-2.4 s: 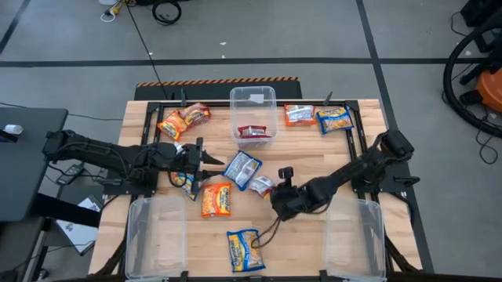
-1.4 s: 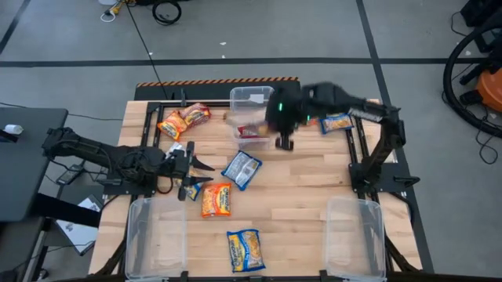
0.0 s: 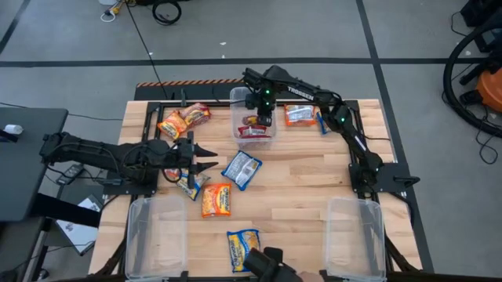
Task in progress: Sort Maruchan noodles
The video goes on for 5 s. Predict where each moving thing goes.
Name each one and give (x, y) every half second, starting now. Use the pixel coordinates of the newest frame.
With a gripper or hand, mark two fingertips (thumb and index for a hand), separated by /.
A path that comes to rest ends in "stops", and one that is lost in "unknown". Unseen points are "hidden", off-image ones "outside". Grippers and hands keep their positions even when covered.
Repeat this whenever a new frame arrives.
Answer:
clear plastic bin: (157, 238) (157, 238) (157, 238) (157, 238) (157, 238) (157, 238) (157, 238) (157, 238) (157, 237) (157, 231) (157, 227)
human hand: (298, 279)/(299, 273) (295, 280)/(296, 276) (291, 279)/(290, 272) (286, 278)/(284, 268) outside outside outside outside outside outside outside
robot's left gripper: (218, 155)/(218, 163) (218, 155)/(218, 163) (218, 155)/(218, 163) (218, 155)/(218, 163) (213, 143)/(215, 149) (201, 123)/(207, 127) (208, 118)/(217, 124) (207, 119)/(214, 125) (209, 116)/(216, 122) (209, 108)/(215, 114) (205, 112)/(211, 117)
robot's right gripper: (261, 121)/(261, 120) (258, 123)/(258, 121) (257, 120)/(257, 116) (256, 118)/(256, 113) (258, 113)/(258, 108) (263, 141)/(262, 135) (288, 151)/(288, 145) (300, 155)/(302, 149) (293, 160)/(294, 155) (289, 163)/(290, 158) (289, 167)/(290, 161)

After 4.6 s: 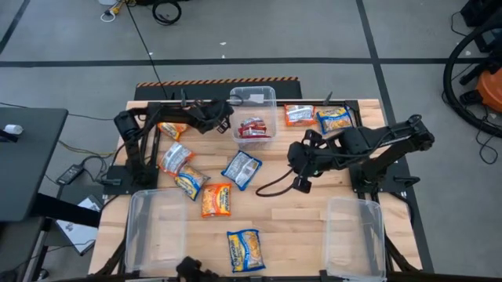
dark red noodle packet: hidden hidden hidden (199, 135) (220, 165) (235, 174) (242, 175) (242, 172) (239, 140) (245, 104) (248, 98)
robot's left gripper: (208, 109)/(214, 115) (205, 112)/(210, 116) (207, 117)/(207, 117) (199, 130)/(199, 130) (219, 156)/(219, 156) (238, 173)/(238, 173) (240, 171)/(240, 172) (242, 171)/(242, 173) (209, 147)/(209, 161) (201, 126)/(205, 138) (208, 90)/(214, 99)
robot's right gripper: (289, 165)/(290, 160) (289, 167)/(290, 161) (287, 168)/(288, 162) (279, 178)/(280, 171) (251, 179)/(251, 167) (242, 179)/(243, 165) (242, 183)/(242, 174) (242, 173)/(242, 173) (245, 145)/(245, 145) (256, 94)/(256, 94) (254, 98)/(254, 98)

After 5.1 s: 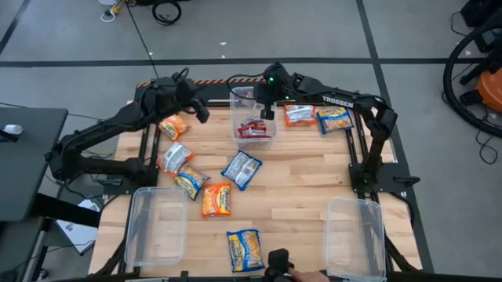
dark red noodle packet: (247, 99) (251, 109) (253, 114) stops
robot's left gripper: (208, 86)/(214, 94) (212, 82)/(219, 89) (217, 88)/(222, 96) (203, 87)/(209, 94) (206, 106)/(212, 111) (197, 126)/(204, 131) (188, 116)/(198, 122) (184, 116)/(195, 121) (180, 115)/(192, 119) (176, 125)/(187, 133) (186, 129)/(191, 139)
robot's right gripper: (254, 98)/(254, 98) (253, 109)/(253, 108) (255, 114)/(255, 111) (255, 110)/(256, 101) (251, 120)/(253, 108) (250, 144)/(252, 132) (249, 149)/(255, 138) (248, 149)/(253, 139) (254, 163)/(259, 152) (254, 158)/(260, 148) (253, 144)/(259, 134)

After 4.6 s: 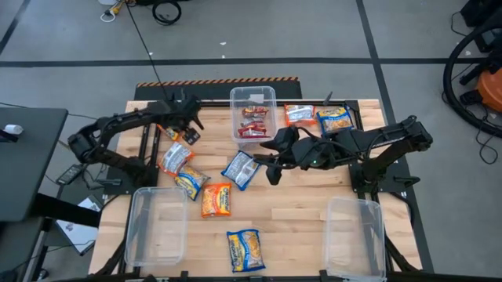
orange noodle packet: (173, 125) (172, 126) (172, 126) (172, 127) (174, 131) (166, 161) (152, 209) (160, 206) (159, 214) (165, 213) (168, 213)
robot's left gripper: (179, 124)/(189, 133) (187, 128)/(192, 137) (187, 122)/(190, 131) (186, 125)/(187, 130) (190, 126)/(190, 127) (175, 163)/(175, 164) (157, 205)/(157, 205) (165, 206)/(165, 206) (164, 214)/(164, 215) (168, 206)/(168, 210) (173, 203)/(173, 206)
robot's right gripper: (254, 155)/(260, 145) (253, 144)/(259, 133) (253, 136)/(259, 126) (253, 133)/(259, 123) (252, 134)/(259, 123) (251, 135)/(258, 125) (251, 138)/(258, 128) (252, 149)/(257, 139) stops

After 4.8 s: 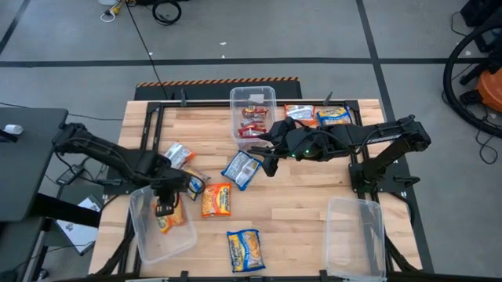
orange noodle packet: (169, 213) (168, 212) (168, 211) (167, 210) (164, 212) (163, 213) (167, 218) (167, 230) (169, 230) (172, 240) (171, 245)
robot's left gripper: (171, 201)/(171, 206) (172, 214)/(171, 218) (178, 220)/(173, 229) (177, 216)/(173, 226) (179, 222)/(172, 230) (178, 224)/(174, 229) (174, 231)/(173, 231) (167, 238)/(167, 238) (167, 233)/(167, 233) (166, 247)/(166, 247) (169, 248)/(169, 248)
robot's right gripper: (252, 148)/(258, 137) (251, 149)/(257, 139) (253, 155)/(258, 144) (256, 162)/(261, 151) (256, 161)/(262, 150) (256, 161)/(262, 150) (256, 160)/(262, 150) (256, 162)/(261, 151) (255, 166)/(260, 155) stops

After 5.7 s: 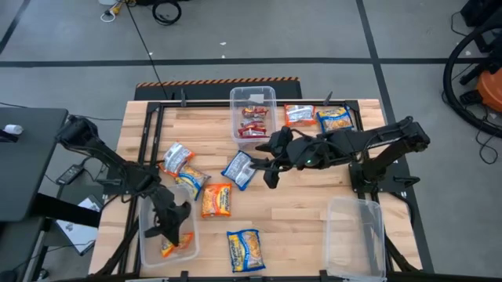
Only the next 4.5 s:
robot's left gripper: (177, 246)/(177, 246) (181, 252)/(181, 252) (181, 255)/(176, 259) (179, 255)/(174, 260) (180, 253)/(178, 256) (177, 251)/(177, 252) (173, 213)/(172, 213) (176, 210)/(176, 210) (188, 183)/(188, 183) (195, 175)/(195, 178)
robot's right gripper: (250, 161)/(255, 150) (232, 189)/(235, 176) (231, 199)/(232, 187) (231, 199)/(232, 186) (231, 200)/(231, 187) (230, 209)/(226, 198) (231, 220)/(226, 210) (229, 216)/(224, 208) (220, 216)/(217, 211) (218, 205)/(218, 205)

